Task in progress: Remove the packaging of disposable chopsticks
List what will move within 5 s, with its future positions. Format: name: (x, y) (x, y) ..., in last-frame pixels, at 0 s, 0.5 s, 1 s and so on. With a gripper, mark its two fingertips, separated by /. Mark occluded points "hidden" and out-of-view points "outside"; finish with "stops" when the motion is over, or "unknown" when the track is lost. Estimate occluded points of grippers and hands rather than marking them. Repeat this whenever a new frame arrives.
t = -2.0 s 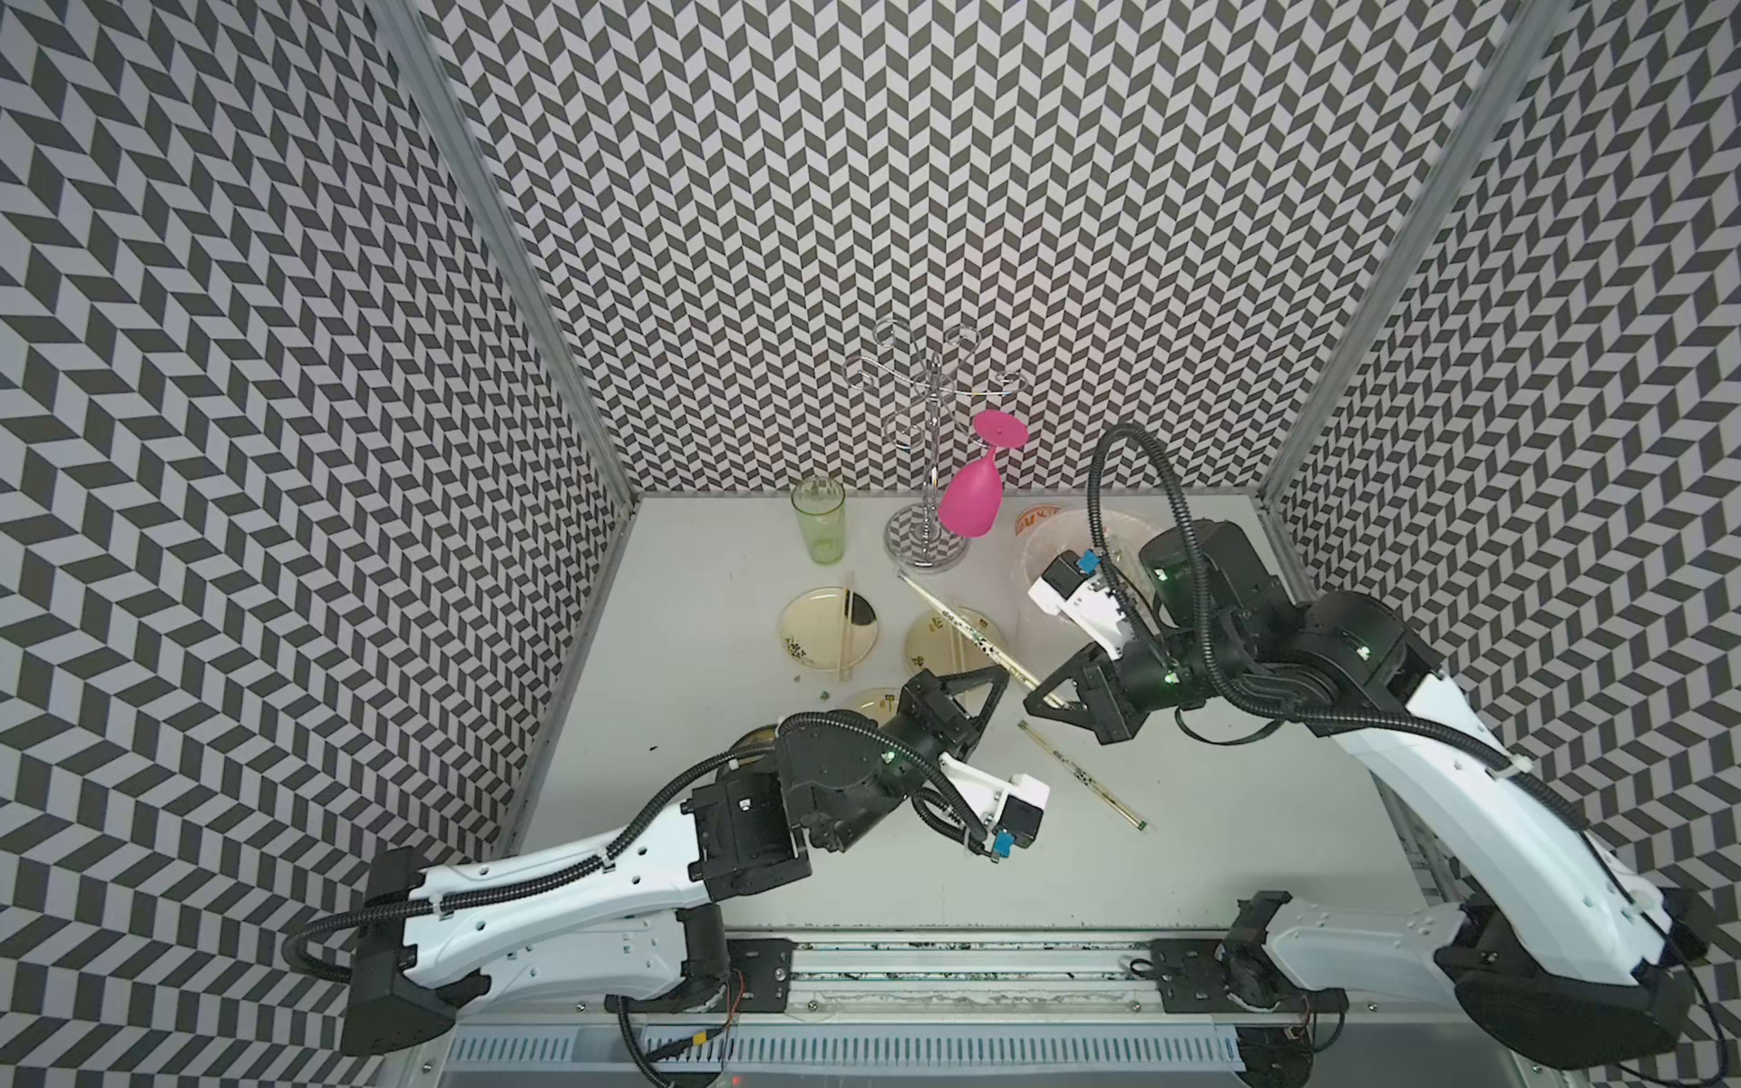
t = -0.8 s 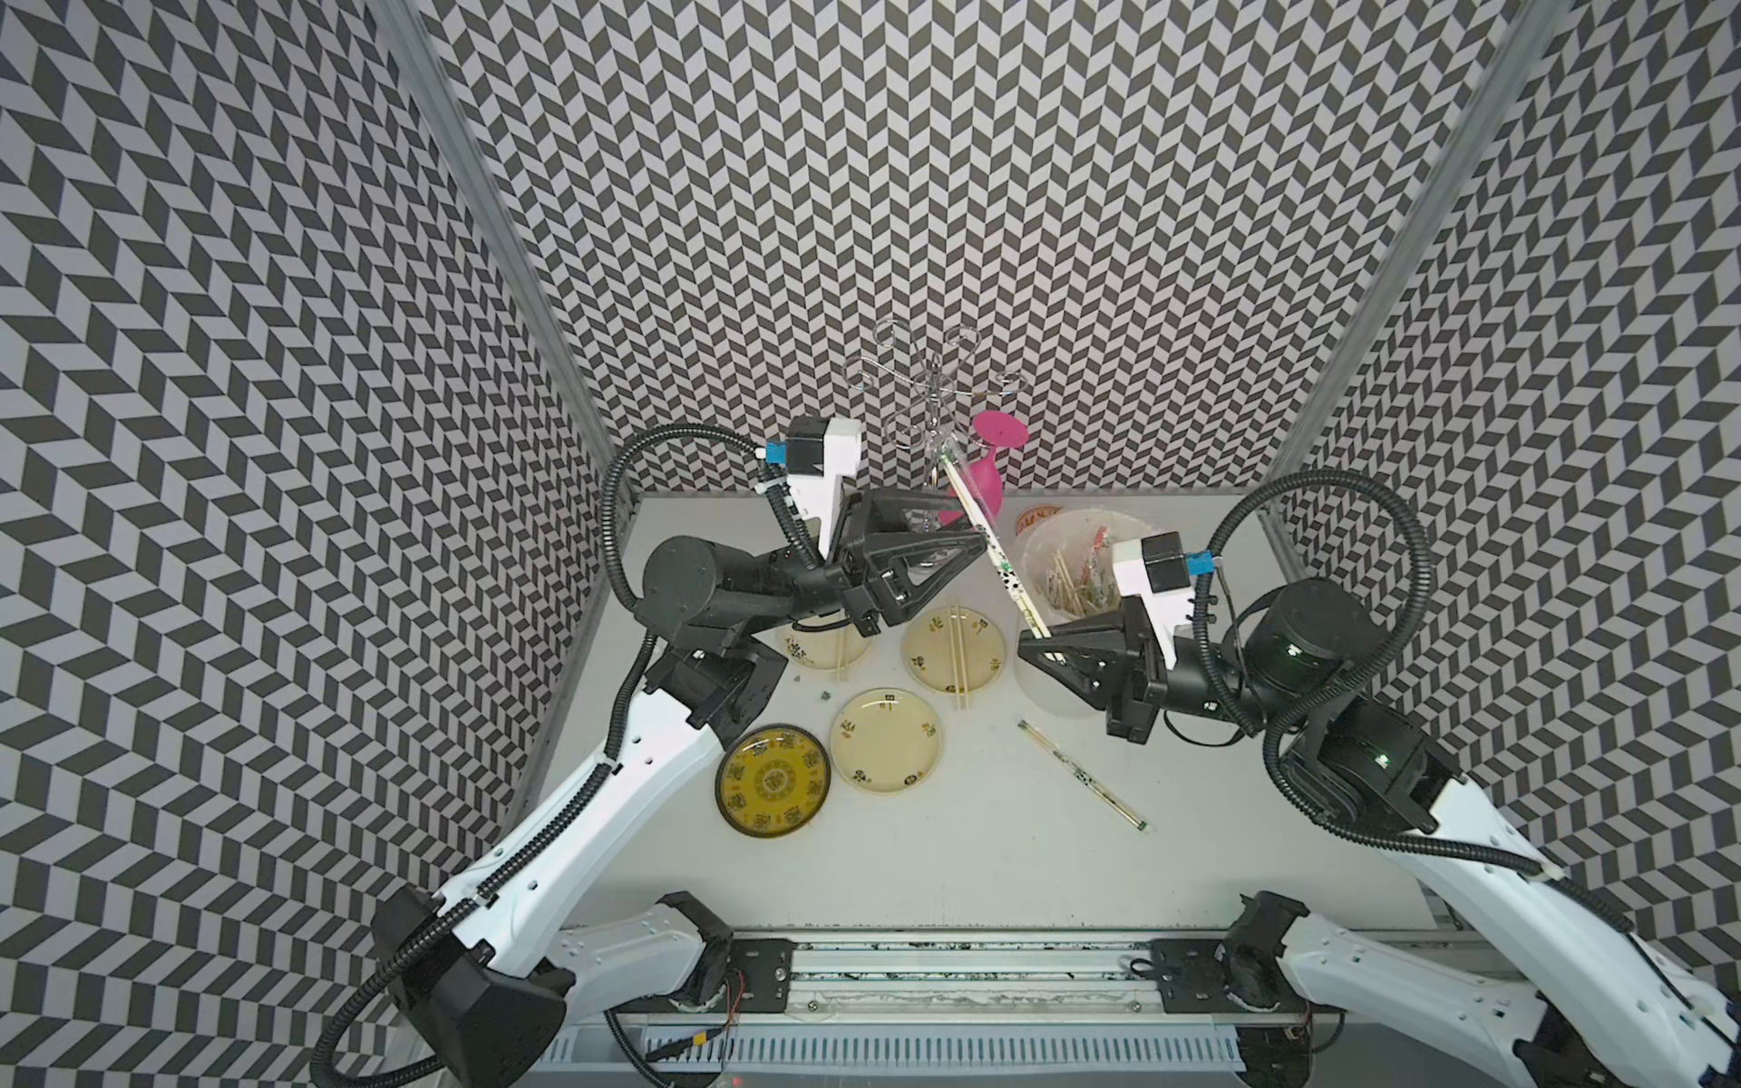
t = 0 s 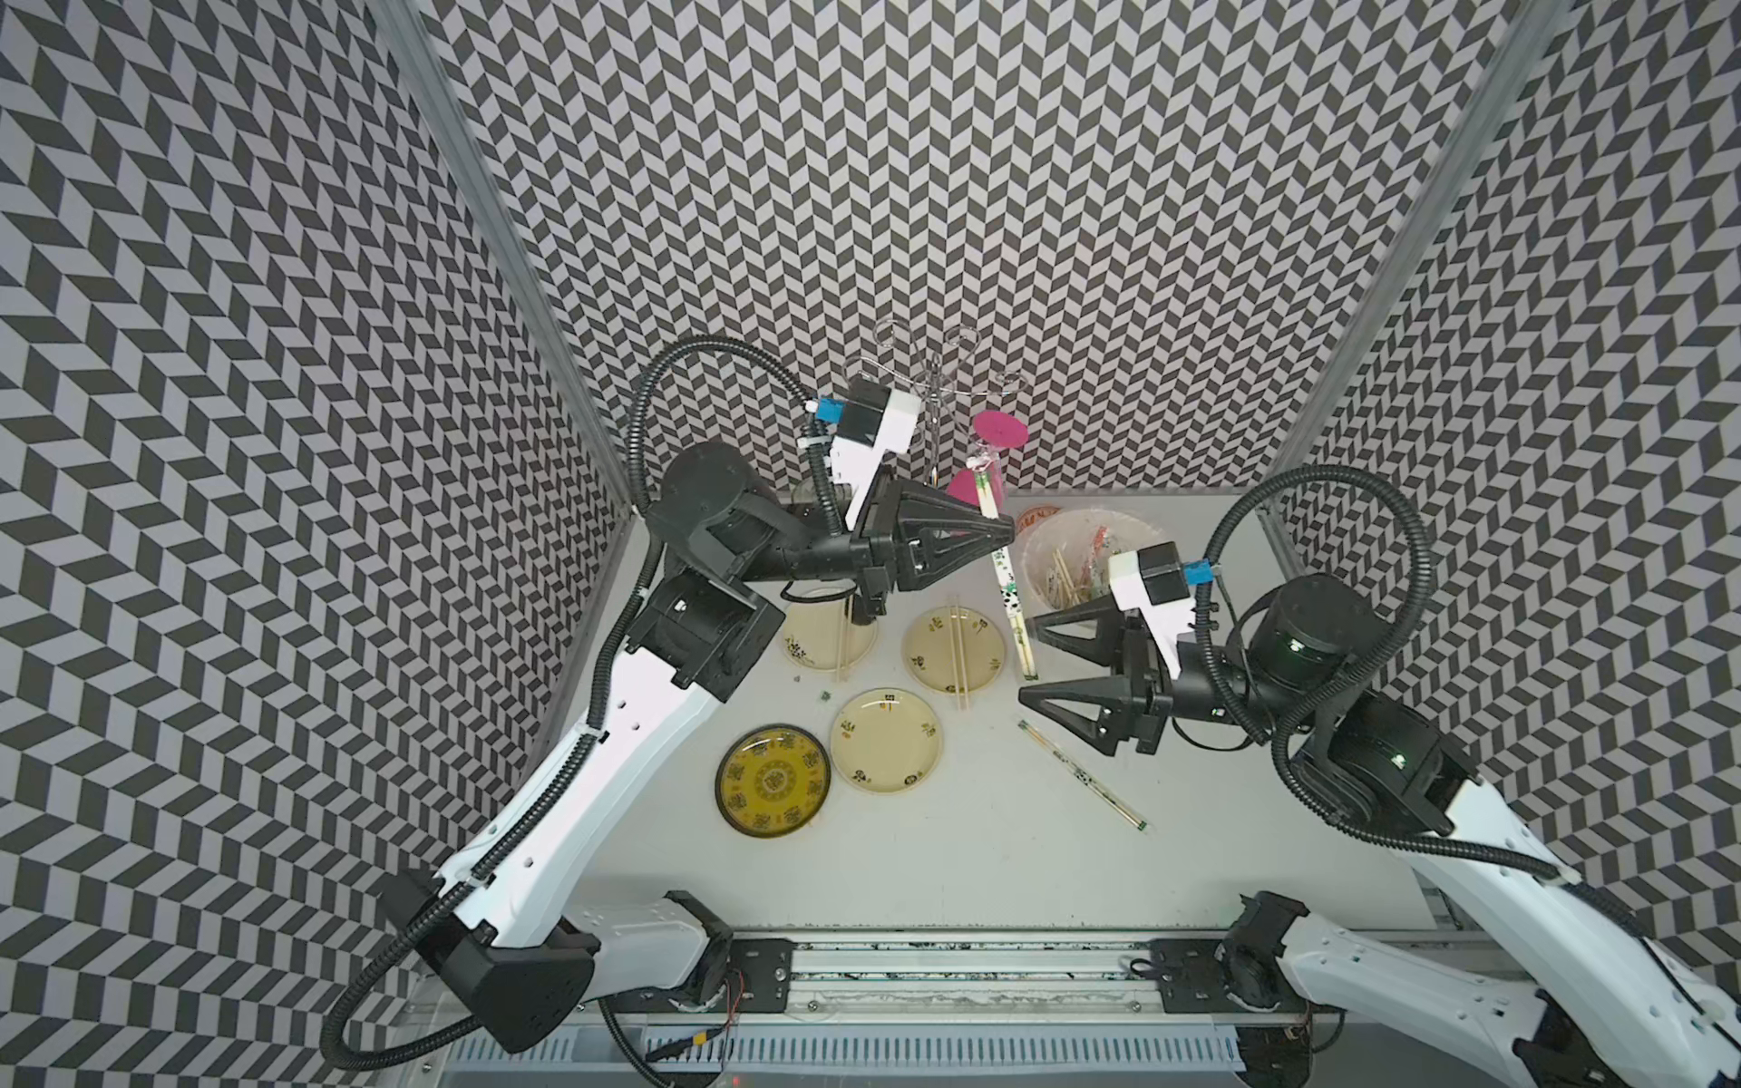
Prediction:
wrapped disposable chopsticks: (1004, 568) (1006, 574) (1006, 587) (1002, 585) (995, 586) (987, 577) (974, 552) (982, 538) (1030, 440) (1032, 483) (1020, 560)
left gripper: (1015, 525)/(1015, 533) (1023, 544)/(1023, 552) (1016, 526)/(1017, 542) (993, 440)/(997, 481) (1002, 469)/(1002, 479) (989, 452)/(990, 460) (972, 399)/(977, 410) (981, 406)/(987, 415) (1028, 474)/(1034, 484) (953, 394)/(1018, 452) (1012, 405)/(1034, 457)
right gripper: (1028, 623)/(1017, 696) (996, 647)/(990, 683) (987, 657)/(987, 670) (984, 653)/(984, 664) (979, 655)/(979, 666) (972, 647)/(972, 658) (951, 618)/(951, 629) (953, 595)/(953, 605) (998, 525)/(998, 538) (990, 549)/(990, 560) (990, 631)/(990, 642)

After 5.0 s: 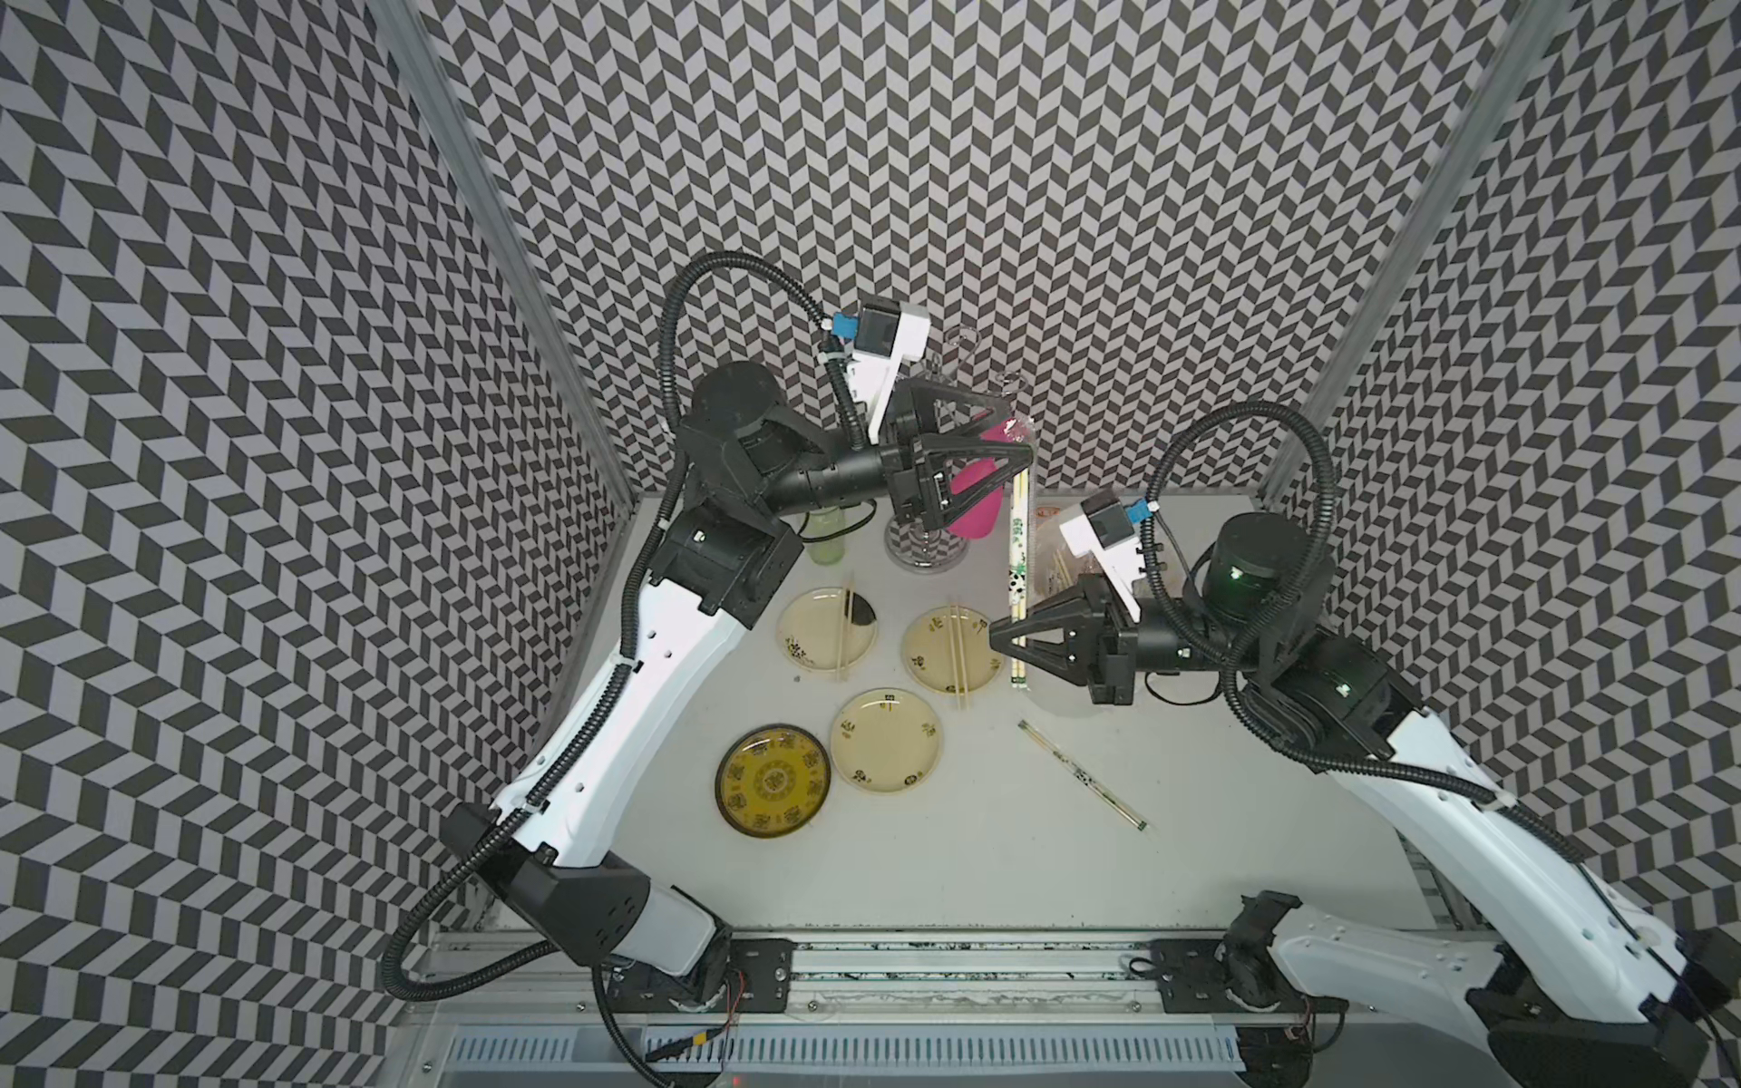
wrapped disposable chopsticks: (1020, 560) (998, 571) (998, 558) (1035, 443) (1037, 453) (1020, 539) (1009, 583) (1009, 601) (1017, 599) (1027, 594) (1037, 589)
left gripper: (1012, 405)/(1034, 457) (1017, 422)/(1026, 454) (1015, 416)/(1017, 424) (1026, 482)/(1031, 490) (975, 435)/(1009, 469) (996, 415)/(1025, 467) (1026, 457)/(1032, 476) (1011, 504)/(1011, 513) (1009, 525)/(1009, 533) (1011, 539)/(1013, 547) (1014, 552)/(1017, 560)
right gripper: (990, 631)/(990, 642) (977, 647)/(977, 658) (974, 631)/(974, 642) (984, 530)/(984, 541) (984, 534)/(984, 545) (982, 612)/(982, 623) (982, 652)/(982, 663) (1013, 656)/(1013, 667) (1029, 648)/(1029, 659) (1040, 639)/(1040, 650) (1051, 630)/(1051, 641)

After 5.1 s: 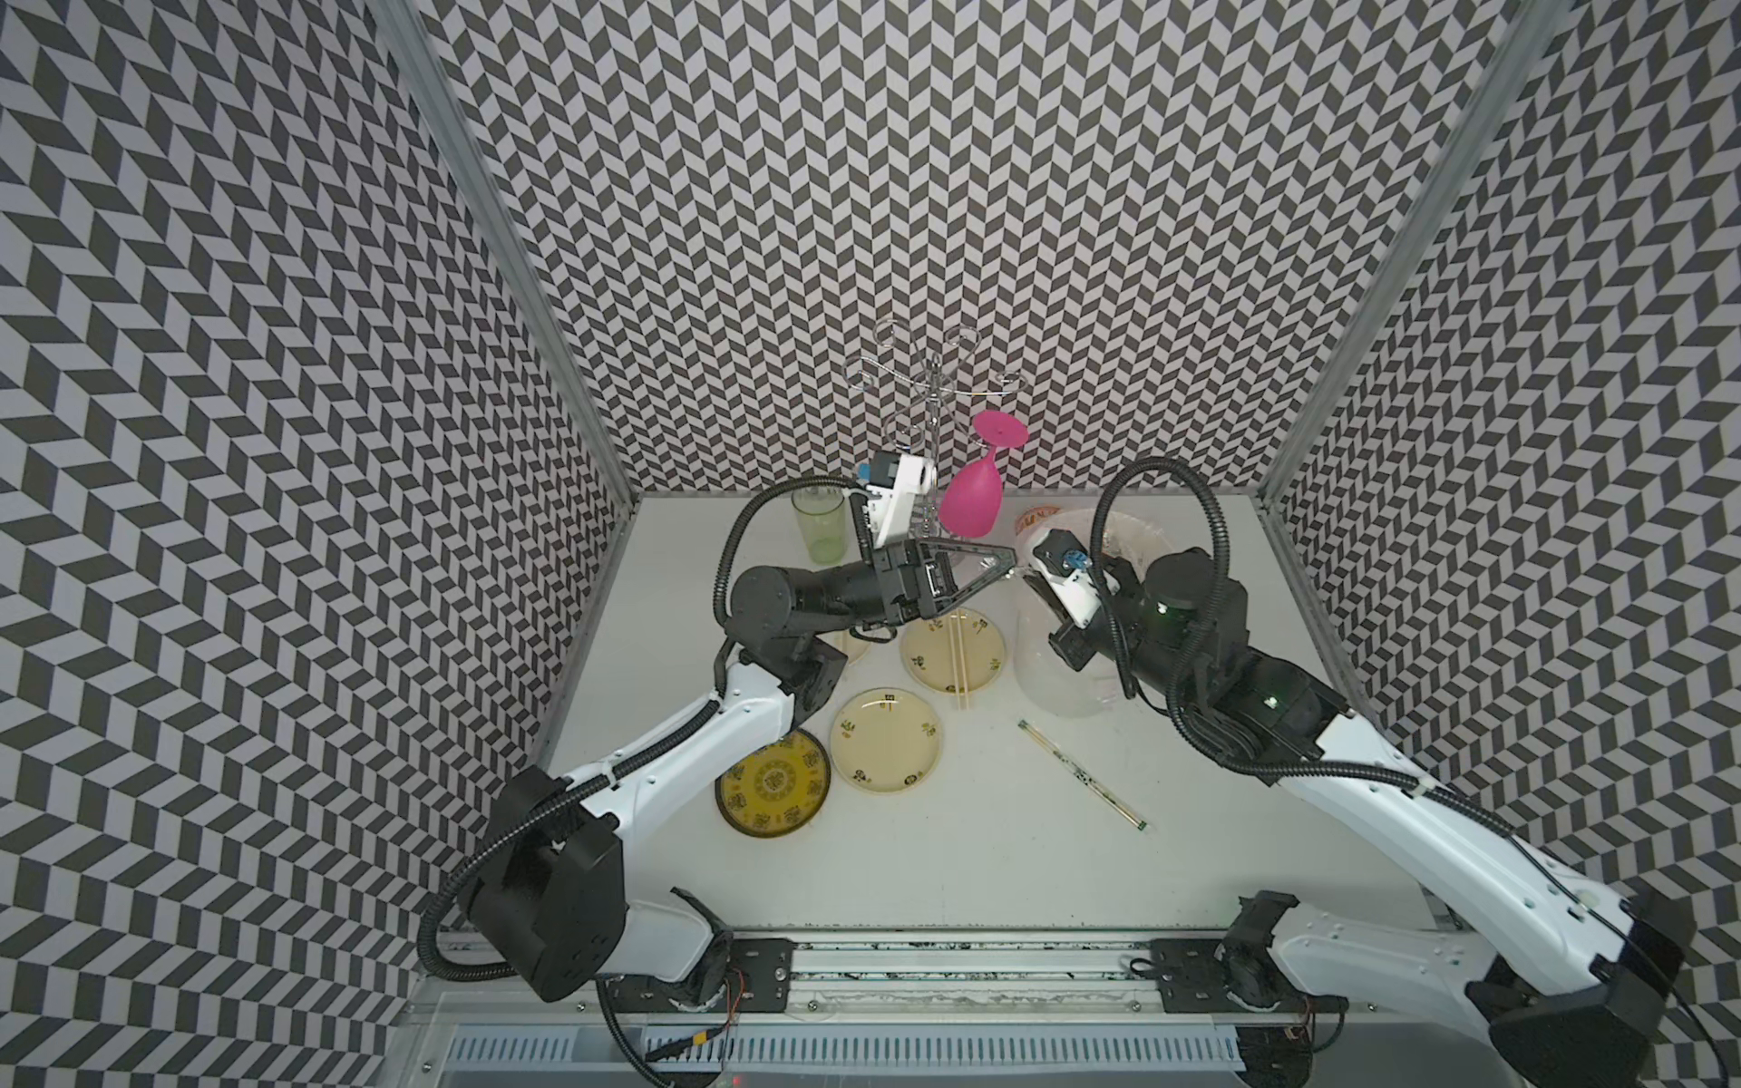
wrapped disposable chopsticks: (1039, 588) (1059, 546) (1079, 504) (1064, 507) (998, 577) (970, 615) (953, 591) (945, 580) (947, 576) (952, 584) (952, 596)
left gripper: (1015, 555)/(1017, 563) (996, 547)/(999, 555) (977, 538)/(980, 546) (972, 518)/(975, 540) (987, 481)/(993, 536) (1021, 535)/(1021, 546) (985, 492)/(987, 500) (972, 481)/(973, 490) (974, 465)/(970, 483) (981, 458)/(973, 484) (977, 481)/(977, 490)
right gripper: (1053, 628)/(1053, 639) (1036, 590)/(1035, 600) (1019, 551)/(1017, 562) (996, 562)/(994, 572) (963, 647)/(963, 656) (953, 660)/(953, 668) (961, 627)/(943, 674) (939, 607)/(922, 648) (917, 628)/(913, 644) (927, 649)/(925, 659) (939, 672)/(939, 683)

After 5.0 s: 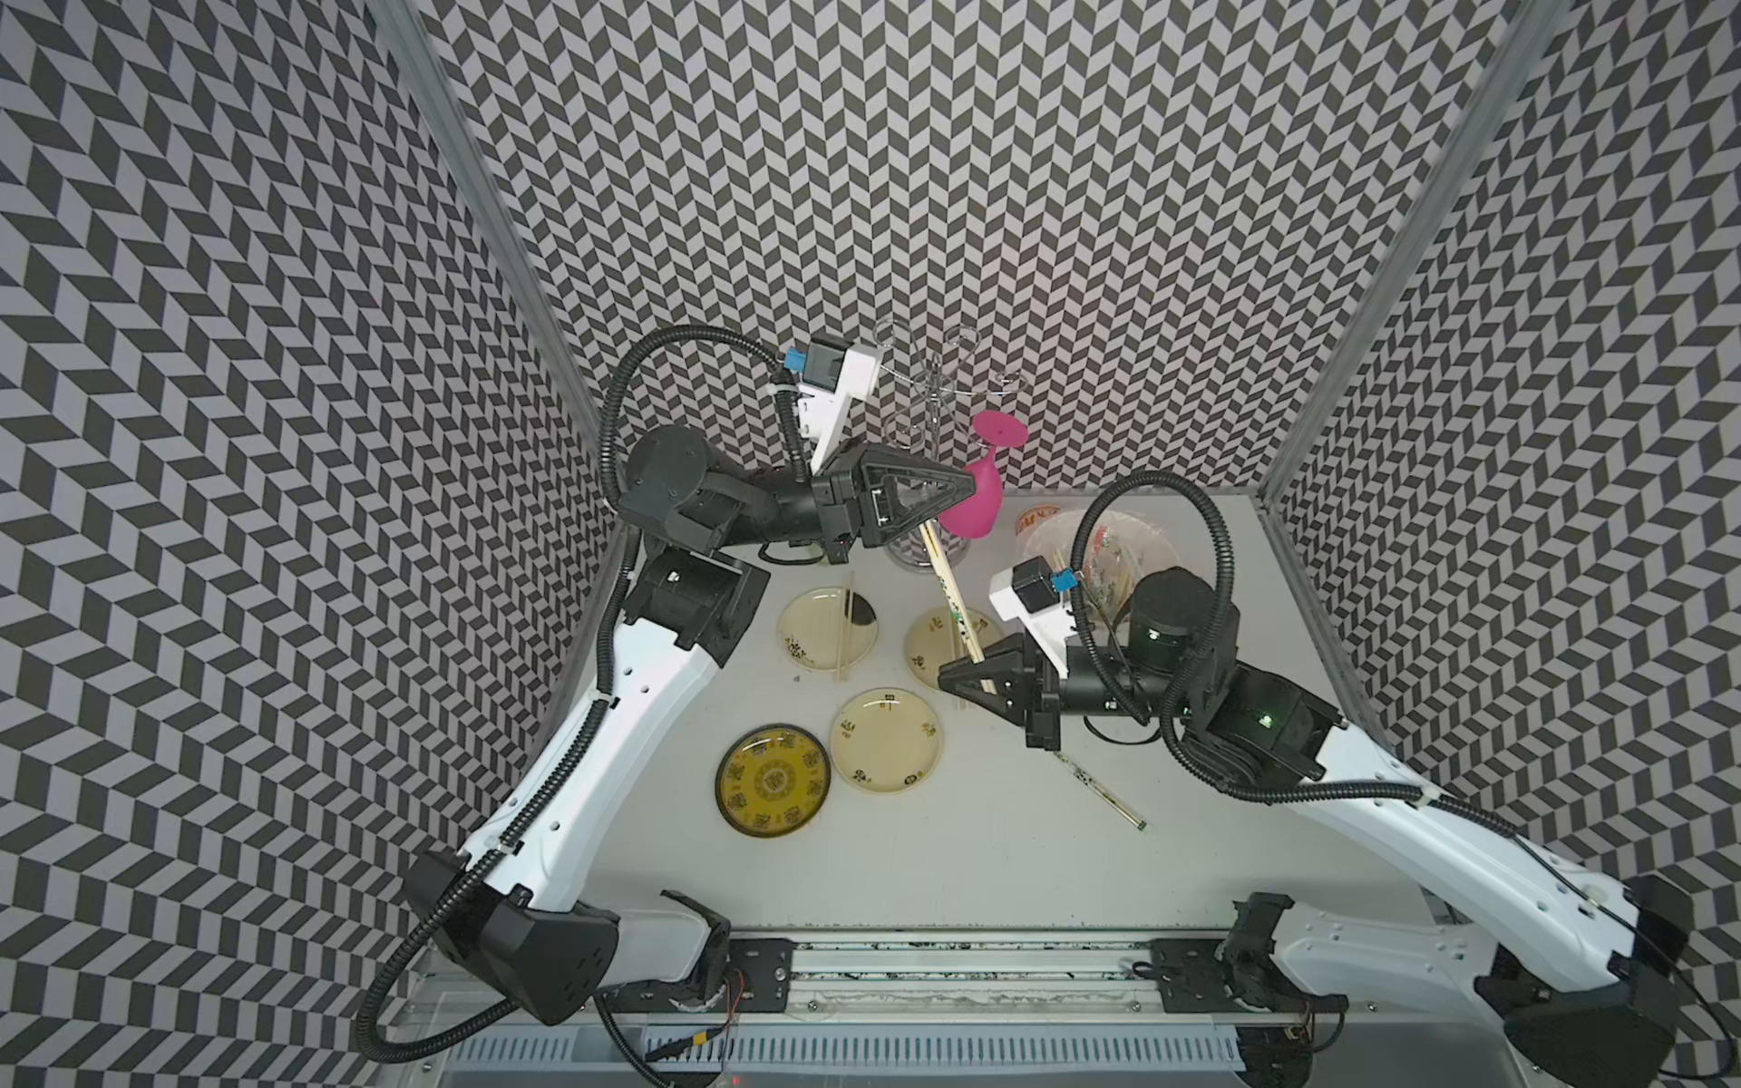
wrapped disposable chopsticks: (952, 596) (977, 590) (971, 588) (990, 549) (987, 590) (981, 608) (981, 617) (982, 620) (989, 600) (1001, 566) (1012, 532)
left gripper: (977, 481)/(977, 490) (993, 490)/(993, 500) (977, 484)/(977, 492) (982, 514)/(982, 539) (949, 484)/(947, 536) (970, 493)/(969, 531) (979, 515)/(979, 534) (980, 525)/(980, 536) (976, 517)/(976, 527) (970, 503)/(972, 513) (964, 490)/(967, 498)
right gripper: (939, 672)/(939, 683) (958, 658)/(958, 669) (947, 661)/(947, 672) (941, 631)/(941, 642) (947, 683)/(947, 694) (953, 708)/(953, 719) (957, 714)/(957, 725) (958, 715)/(958, 726) (958, 692)/(958, 703) (959, 653)/(959, 664) (960, 614)/(960, 625)

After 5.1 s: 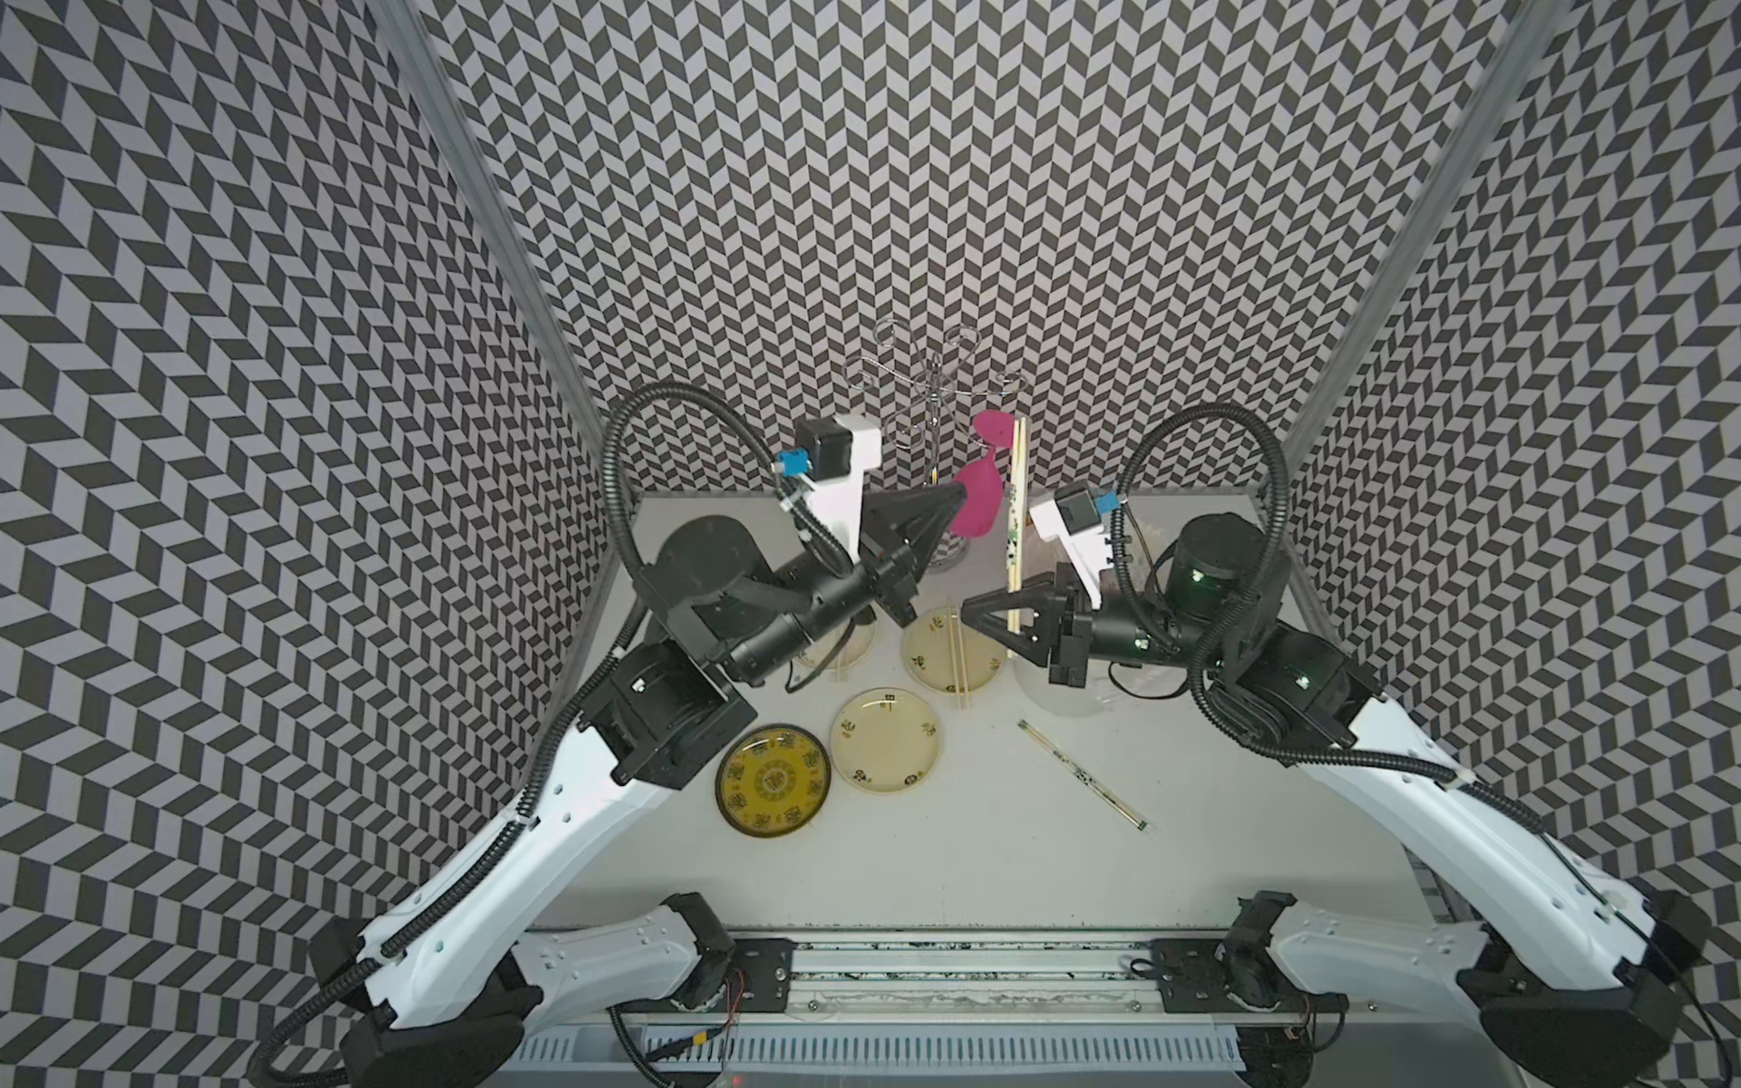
wrapped disposable chopsticks: (1015, 525) (1058, 609) (1099, 593) (1145, 572) (1139, 563) (1139, 562) (1077, 582) (1057, 589) (1065, 584) (1071, 576) (1080, 556)
left gripper: (963, 487)/(966, 495) (1034, 490)/(1050, 528) (1061, 462)/(1061, 471) (1148, 525)/(1141, 555) (1114, 525)/(1109, 549) (1070, 490)/(1074, 509) (1045, 488)/(1054, 534) (1072, 523)/(1072, 534) (1084, 516)/(1084, 524) (1086, 518)/(1086, 529) (1062, 532)/(1070, 546)
right gripper: (960, 607)/(960, 617) (1001, 691)/(1001, 702) (1026, 669)/(1026, 680) (1056, 646)/(1056, 657) (1056, 632)/(1056, 643) (1062, 624)/(1062, 635) (1018, 653)/(1018, 664) (1003, 665)/(1003, 676) (1013, 656)/(1013, 667) (1019, 643)/(1019, 654) (1021, 621)/(1021, 632)

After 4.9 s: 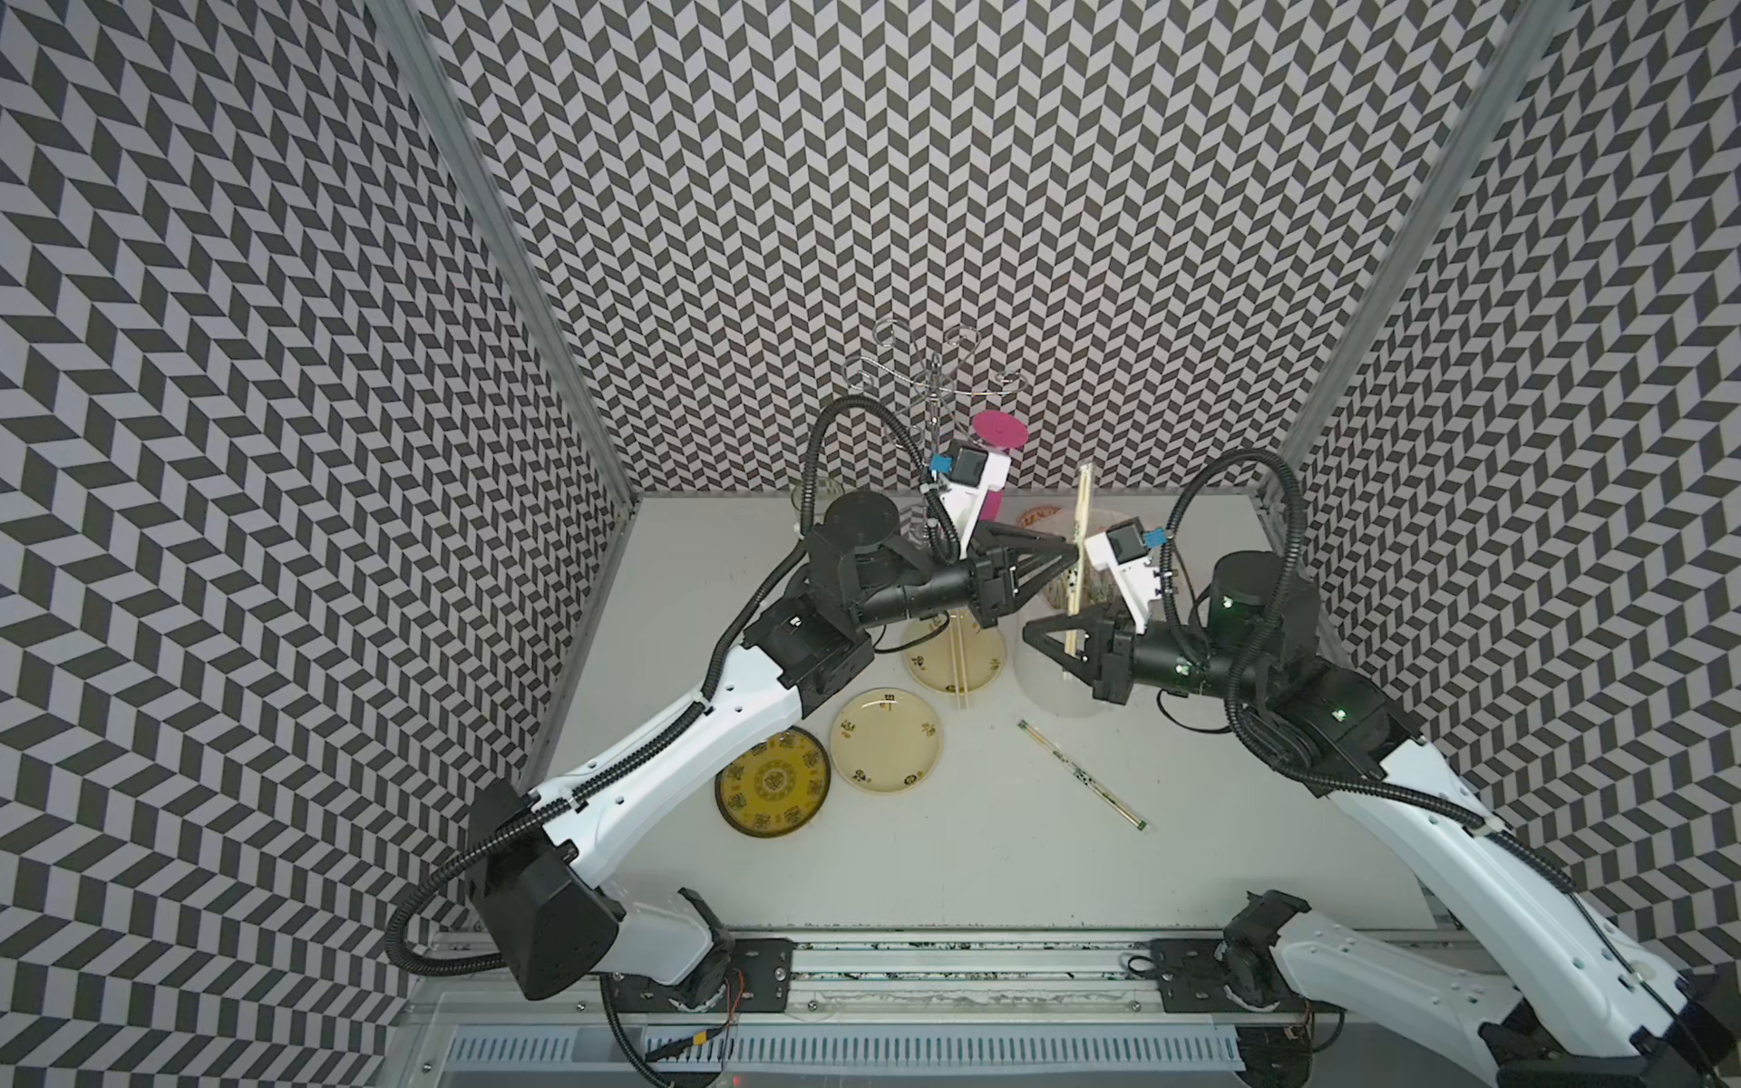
wrapped disposable chopsticks: (1077, 560) (1085, 547) (1071, 570) (1066, 574) (1064, 576) (1058, 582) (1052, 588) (1046, 594) (1041, 612) (1039, 620) (1037, 593)
left gripper: (1077, 547)/(1077, 555) (1027, 483)/(1054, 515) (1067, 469)/(1079, 494) (1072, 476)/(1075, 490) (1073, 478)/(1076, 492) (1070, 488)/(1073, 502) (1057, 503)/(1061, 520) (1044, 519)/(1050, 538) (1029, 539)/(1035, 554) (1023, 547)/(1028, 560) (1023, 578)/(1034, 609)
right gripper: (1023, 626)/(1023, 636) (1016, 613)/(1016, 624) (1008, 641)/(1008, 652) (1004, 647)/(1004, 658) (1004, 645)/(1004, 656) (1003, 648)/(1003, 659) (1002, 656)/(1002, 667) (1001, 665)/(1001, 676) (999, 683)/(999, 694) (1000, 693)/(1000, 704) (992, 666)/(992, 679)

